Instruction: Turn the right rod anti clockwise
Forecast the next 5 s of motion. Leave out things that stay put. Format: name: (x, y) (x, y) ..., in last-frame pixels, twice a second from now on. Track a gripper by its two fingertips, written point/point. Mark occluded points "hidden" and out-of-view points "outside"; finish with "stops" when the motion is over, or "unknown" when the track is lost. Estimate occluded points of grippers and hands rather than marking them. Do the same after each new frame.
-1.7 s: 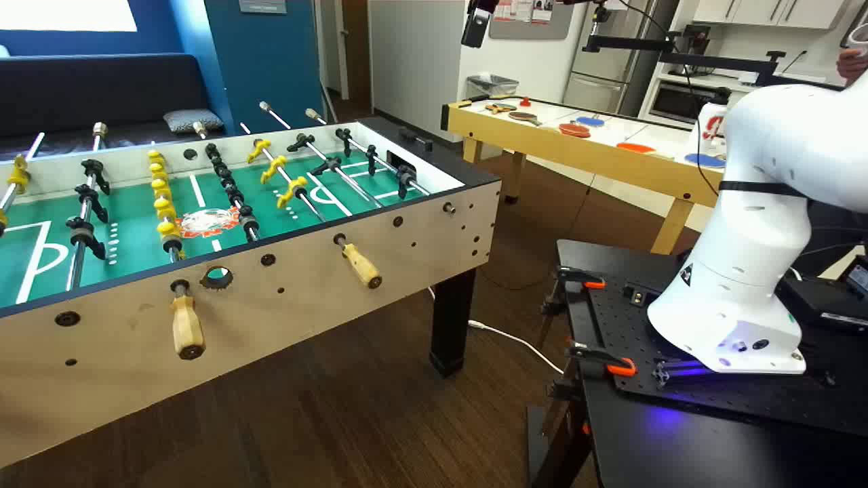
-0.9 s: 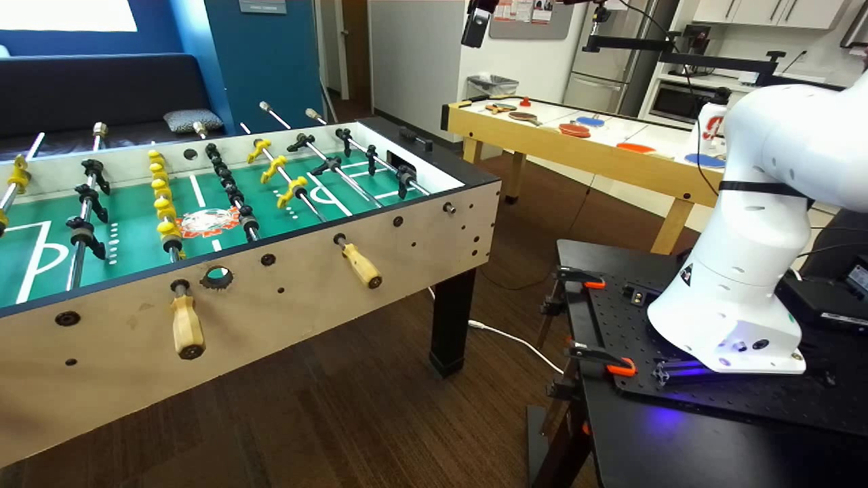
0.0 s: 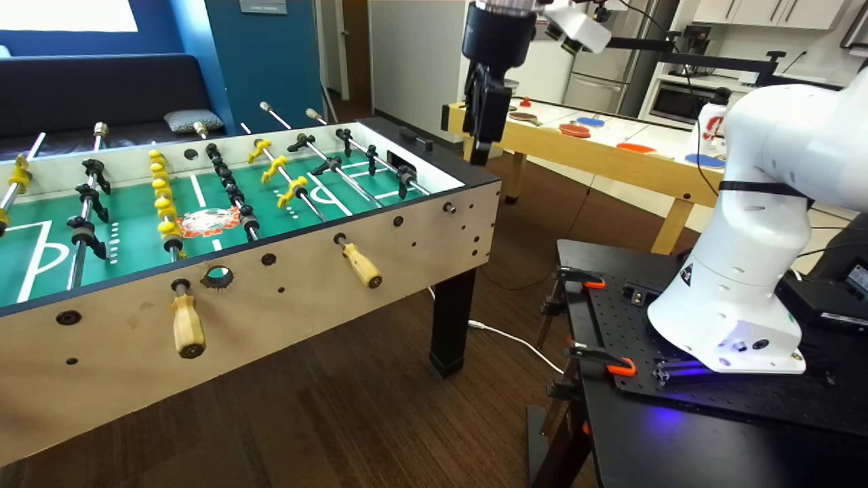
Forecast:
gripper: (467, 133)/(475, 163) (464, 198)/(475, 243) (457, 225)/(472, 273) (456, 214)/(471, 262) (443, 210)/(448, 259) (462, 258)/(449, 303) (466, 268)/(447, 311) (459, 287)/(431, 323) (422, 276)/(385, 303) (394, 257)/(352, 278) (392, 254)/(349, 275)

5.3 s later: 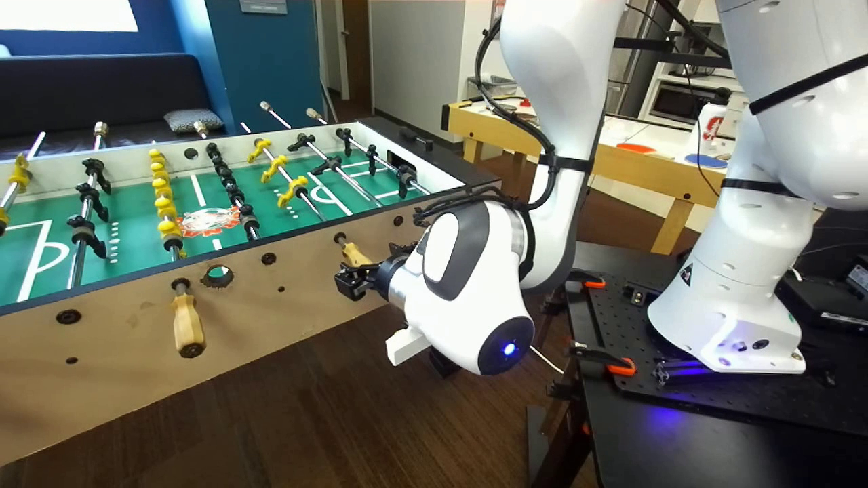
gripper: (390, 251)/(346, 270) (391, 262)/(348, 282) (395, 268)/(354, 287) (400, 275)/(360, 292) (401, 272)/(361, 288) (401, 270)/(361, 287) (384, 272)/(364, 281) (382, 274)/(365, 282) (382, 275)/(368, 287) (378, 272)/(368, 287) (374, 271)/(369, 288)

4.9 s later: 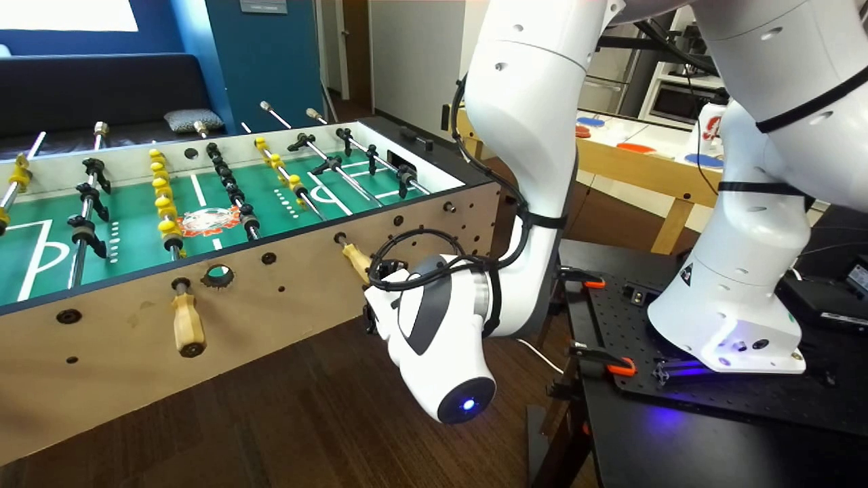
gripper: (375, 271)/(369, 288) (372, 271)/(372, 288) (371, 272)/(373, 289) (371, 275)/(376, 289) (369, 278)/(379, 288) (366, 280)/(381, 284) (366, 283)/(383, 280) (367, 285)/(384, 277) stops

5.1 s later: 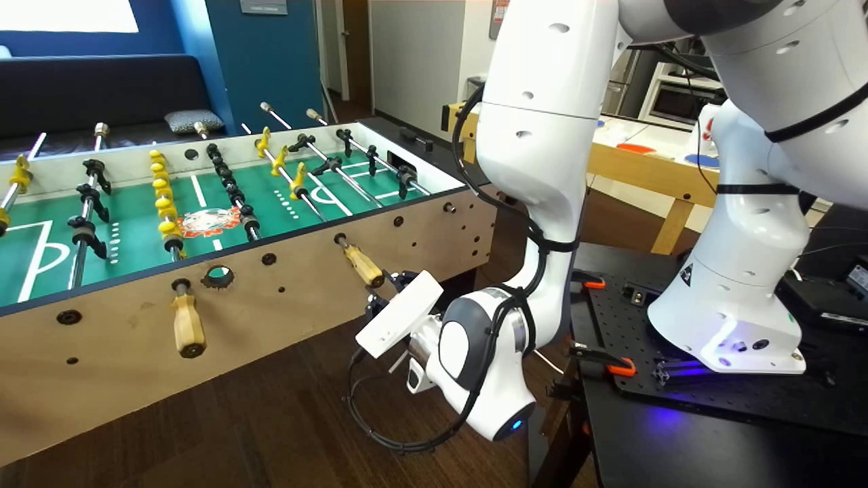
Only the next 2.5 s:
gripper: (371, 289)/(385, 275) (370, 291)/(397, 265) (367, 303)/(401, 271) (352, 309)/(392, 274) (347, 258)/(396, 230) (362, 209)/(417, 203)

